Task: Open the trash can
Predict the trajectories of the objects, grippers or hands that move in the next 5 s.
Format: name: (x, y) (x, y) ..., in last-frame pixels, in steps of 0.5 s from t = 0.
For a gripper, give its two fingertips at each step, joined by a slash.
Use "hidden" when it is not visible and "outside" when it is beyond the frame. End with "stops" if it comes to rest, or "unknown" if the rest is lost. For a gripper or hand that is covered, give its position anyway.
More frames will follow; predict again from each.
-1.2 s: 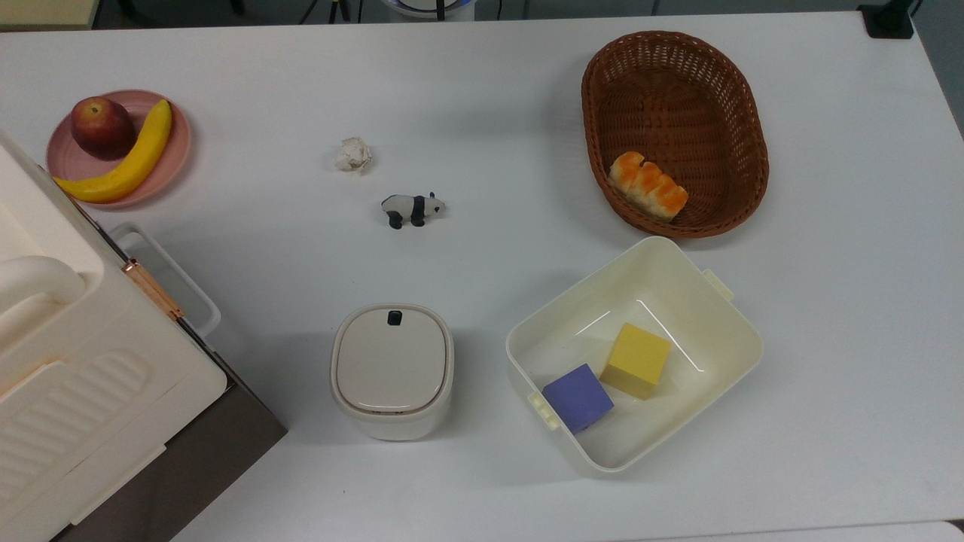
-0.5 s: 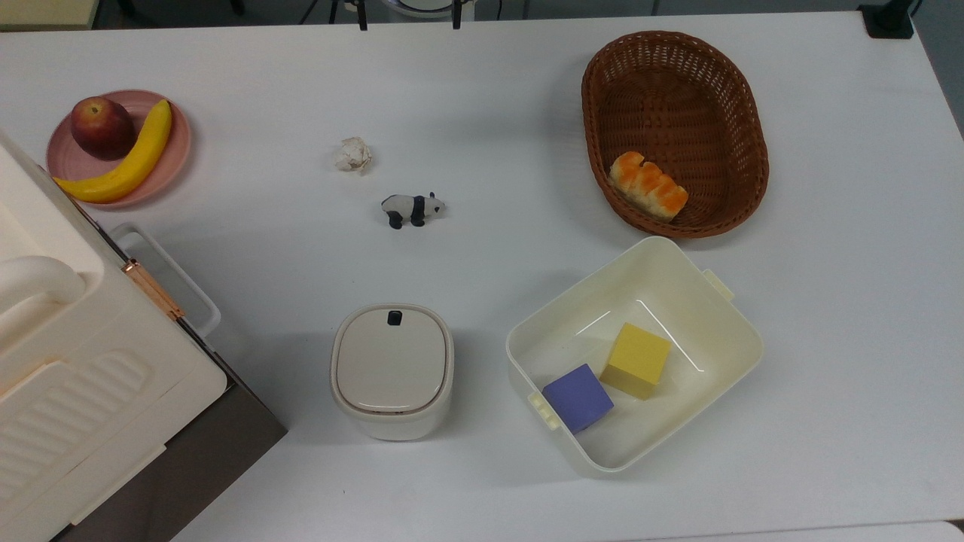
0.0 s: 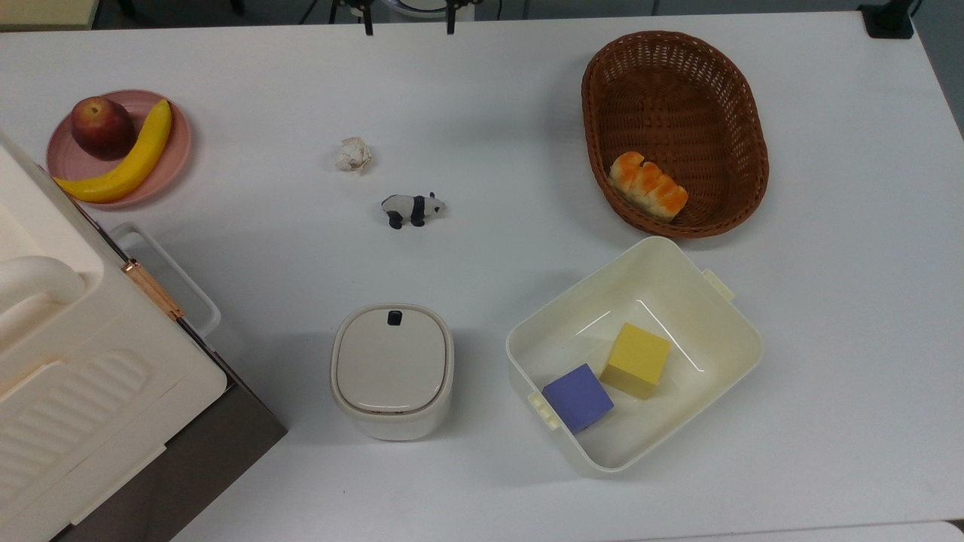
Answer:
white trash can lid: (392, 360) (392, 360) (392, 360) (392, 360) (392, 360) (392, 360) (392, 360) (392, 360) (393, 359) (389, 370) (384, 382)
gripper: (375, 35)/(448, 33) (412, 117)/(414, 117) (398, 242)/(399, 242) (394, 295)/(395, 295) (387, 320)/(388, 320) (388, 322)/(389, 322) (393, 325)/(394, 325) (394, 327)/(395, 327) (395, 328)/(396, 328) (364, 245)/(369, 245) (345, 134)/(415, 133)

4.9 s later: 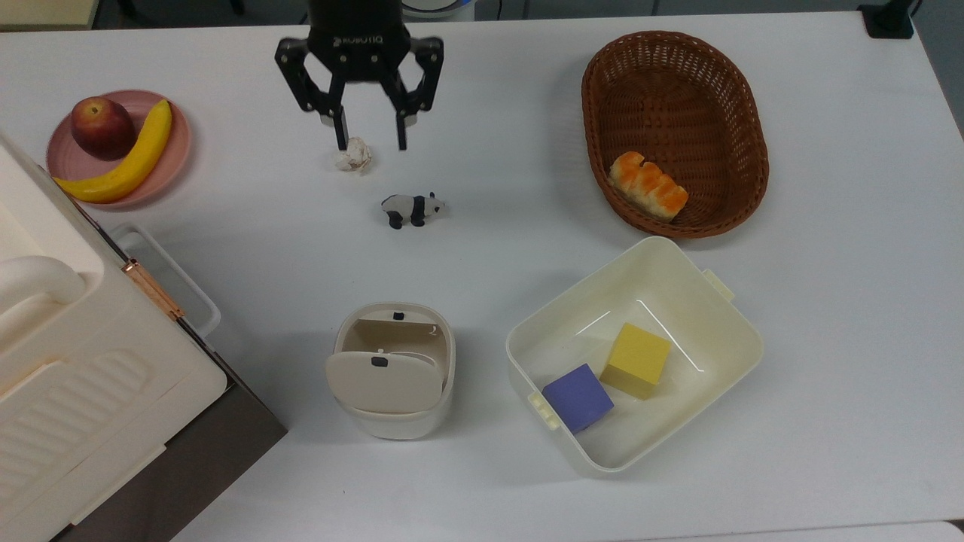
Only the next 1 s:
gripper: (350, 151)/(398, 150) (364, 105)/(450, 101) (363, 55)/(447, 52)

